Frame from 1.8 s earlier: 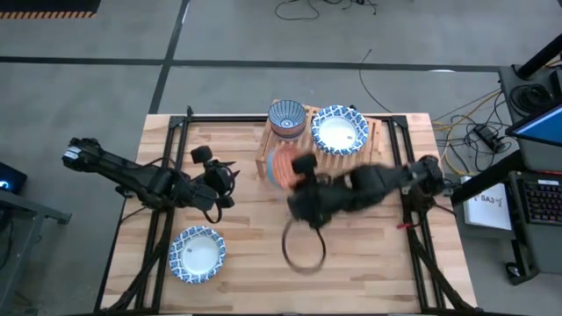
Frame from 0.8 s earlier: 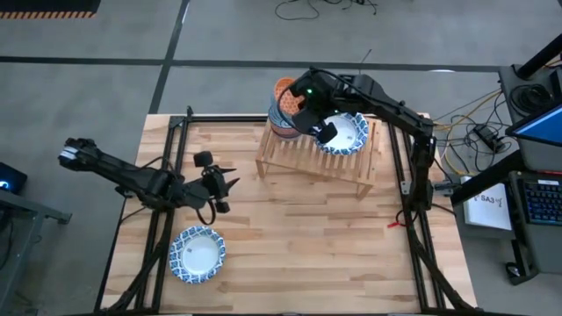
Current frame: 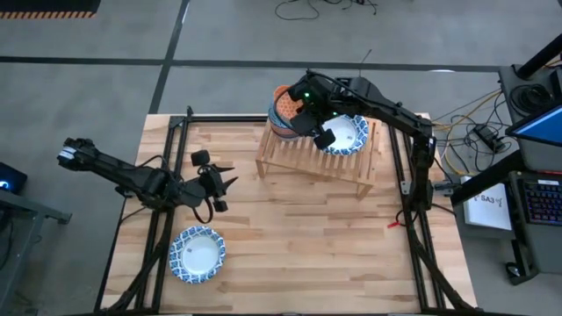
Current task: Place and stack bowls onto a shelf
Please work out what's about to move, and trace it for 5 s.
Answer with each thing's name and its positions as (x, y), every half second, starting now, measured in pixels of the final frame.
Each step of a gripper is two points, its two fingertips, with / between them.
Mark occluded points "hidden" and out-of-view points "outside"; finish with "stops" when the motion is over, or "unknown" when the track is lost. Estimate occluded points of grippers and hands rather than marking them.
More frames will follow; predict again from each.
blue and white shallow bowl: (197, 255) (197, 255) (197, 255) (197, 255) (197, 255) (197, 255) (200, 253) (200, 252) (202, 252) (216, 247) (238, 236)
robot's left gripper: (235, 169)/(237, 176) (235, 169)/(237, 176) (235, 169)/(237, 176) (235, 169)/(238, 176) (238, 171)/(241, 178) (242, 210)/(245, 215) (223, 243)/(227, 248) (220, 252)/(226, 259) (221, 259)/(230, 267) (226, 264)/(226, 264) (250, 253)/(250, 253)
robot's right gripper: (298, 122)/(297, 122) (300, 121)/(299, 121) (301, 122)/(299, 115) (313, 125)/(313, 118) (320, 147)/(320, 147) (327, 173)/(327, 173) (329, 209)/(329, 209) (326, 211)/(326, 211) (330, 222)/(330, 222) stops

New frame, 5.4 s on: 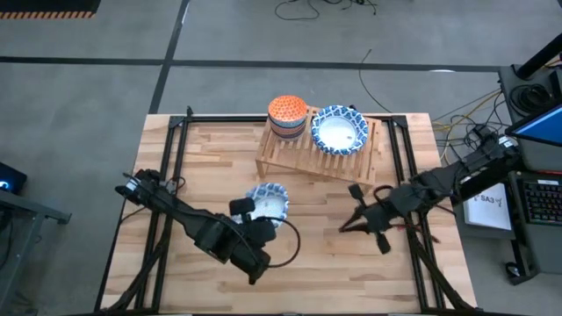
blue and white shallow bowl: (264, 209) (291, 171) (325, 170) (333, 156) (341, 141) (345, 130) (343, 130) stops
robot's left gripper: (266, 232)/(266, 232) (287, 196)/(287, 196) (308, 192)/(308, 192) (333, 170)/(333, 170) (338, 152)/(338, 152) (338, 141)/(337, 145) (337, 142)/(336, 151) (305, 174)/(304, 184) (276, 209)/(276, 219) (261, 207)/(263, 217) (260, 210)/(261, 220)
robot's right gripper: (338, 230)/(338, 230) (370, 259)/(370, 259) (372, 260)/(372, 260) (372, 260)/(372, 260) (372, 260)/(372, 260) (372, 260)/(372, 260) (371, 259)/(371, 259) (339, 199)/(339, 199) (324, 164)/(324, 164) (335, 145)/(335, 145) (332, 154)/(332, 154)

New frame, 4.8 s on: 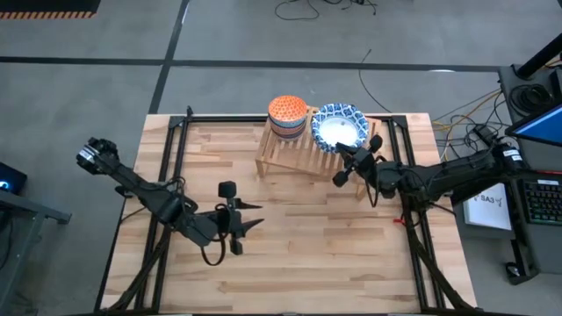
robot's left gripper: (262, 208)/(264, 218) (253, 210)/(254, 220) (239, 183)/(240, 187) (230, 182)/(230, 182) (218, 174)/(218, 174) stops
robot's right gripper: (336, 143)/(336, 143) (329, 172)/(329, 172) (341, 163)/(341, 163) (364, 164)/(364, 164) (365, 173)/(365, 173) (359, 189)/(359, 189) (356, 193)/(356, 192) stops

